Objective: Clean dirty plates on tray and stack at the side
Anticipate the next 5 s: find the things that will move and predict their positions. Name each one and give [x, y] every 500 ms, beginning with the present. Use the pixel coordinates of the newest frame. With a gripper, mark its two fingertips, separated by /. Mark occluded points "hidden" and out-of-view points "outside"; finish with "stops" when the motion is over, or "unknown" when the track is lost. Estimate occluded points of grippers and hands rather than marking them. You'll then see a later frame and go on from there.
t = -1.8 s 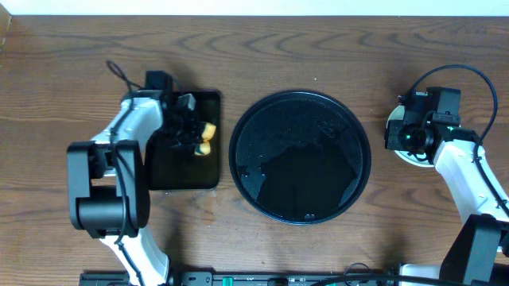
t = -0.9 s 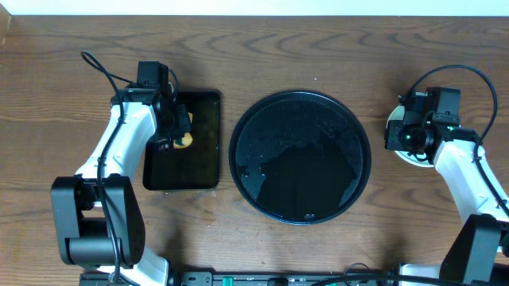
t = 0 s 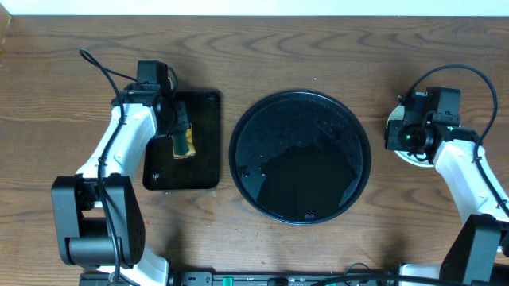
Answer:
robot's left gripper: [174, 125]/[176, 125] [180, 134]/[182, 133] [198, 141]/[200, 141] [190, 141]/[202, 140] [186, 148]/[198, 147] [184, 145]/[194, 145] [184, 148]/[194, 148] [181, 150]/[197, 149] [173, 131]/[191, 130] [163, 166]/[193, 164] [153, 162]/[187, 162]
robot's right gripper: [387, 134]/[393, 134] [387, 134]/[393, 134] [387, 134]/[393, 134] [387, 134]/[393, 134] [387, 134]/[392, 135] [387, 134]/[392, 135] [387, 135]/[392, 135] [387, 135]/[392, 136] [387, 132]/[394, 133] [376, 138]/[415, 142] [391, 152]/[436, 156]

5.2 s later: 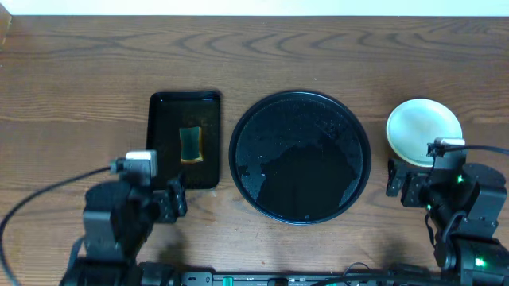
robot's left gripper: [147, 173]/[183, 174] [144, 181]/[180, 182] [144, 181]/[180, 182] [144, 181]/[180, 182] [144, 181]/[180, 183] [144, 181]/[180, 183] [144, 181]/[180, 183] [143, 182]/[180, 183] [143, 180]/[177, 178] [144, 162]/[177, 161] [145, 163]/[177, 162]
robot's right gripper: [390, 161]/[436, 164] [386, 175]/[431, 179] [386, 176]/[430, 180] [387, 166]/[436, 163] [379, 158]/[429, 152] [367, 166]/[411, 160] stops

